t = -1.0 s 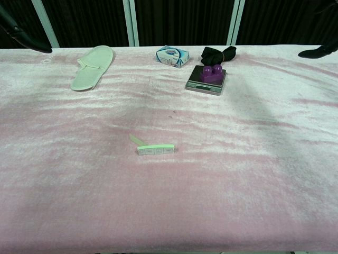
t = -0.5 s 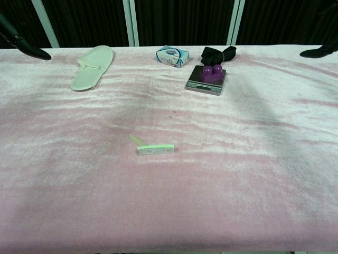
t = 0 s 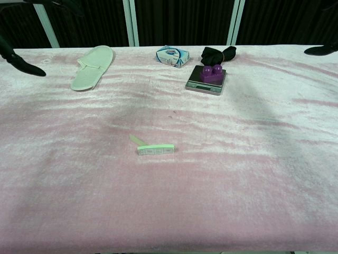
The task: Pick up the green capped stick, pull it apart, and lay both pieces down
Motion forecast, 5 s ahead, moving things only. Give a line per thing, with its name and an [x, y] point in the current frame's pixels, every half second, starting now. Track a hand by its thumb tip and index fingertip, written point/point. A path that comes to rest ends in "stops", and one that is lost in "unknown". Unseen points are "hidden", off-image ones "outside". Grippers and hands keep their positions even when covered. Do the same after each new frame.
green sticky note pad: [156, 150] [156, 150] [156, 150] [156, 150] [156, 150] [156, 150] [157, 148] [162, 133] [171, 103] [173, 81] [171, 73]
thin green paper strip: [139, 141] [139, 141] [139, 141] [139, 141] [139, 141] [139, 141] [145, 137] [163, 114] [176, 84] [176, 59] [175, 50]
left robot hand: [45, 75]/[82, 15] [71, 115]/[108, 72] [110, 139]/[135, 116] [134, 147]/[146, 137] [134, 143]/[137, 138] [136, 140]/[135, 136] [142, 133]/[141, 131] [159, 108]/[161, 105] [172, 78]/[172, 75] [172, 53]/[173, 49] [170, 44]/[172, 40]
right robot hand: [304, 52]/[321, 7] [309, 50]/[326, 6] [317, 54]/[332, 9] [326, 56]/[337, 10] [330, 58]/[337, 11] [328, 64]/[333, 10] [324, 67]/[315, 11] [308, 68]/[295, 17] [284, 74]/[269, 28] [254, 86]/[237, 55] [226, 83]/[211, 70]

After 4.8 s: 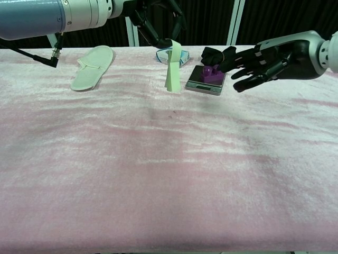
green sticky note pad: [173, 73] [168, 74] [171, 75] [175, 77] [182, 79] [185, 80] [214, 89] [235, 97] [253, 109] [258, 133] [258, 133]
thin green paper strip: [176, 50] [172, 51] [177, 53] [180, 55] [183, 56] [184, 57] [174, 38] [151, 69] [131, 103] [128, 138] [128, 138]
left robot hand: [172, 43]/[173, 39] [168, 45]/[170, 41] [174, 48]/[176, 44] [176, 50]/[178, 45] [178, 50]/[180, 46] [179, 50]/[181, 46] [166, 33]/[166, 28] [143, 65]/[142, 61] [126, 97]/[129, 87] [123, 112]/[144, 74] [97, 74]/[118, 24]
right robot hand: [234, 87]/[218, 69] [215, 77]/[202, 71] [200, 77]/[185, 73] [190, 78]/[181, 75] [184, 79]/[177, 76] [184, 79]/[176, 76] [215, 88]/[208, 83] [236, 97]/[230, 93] [256, 109]/[245, 98] [275, 116]/[247, 75] [320, 72]/[298, 21]

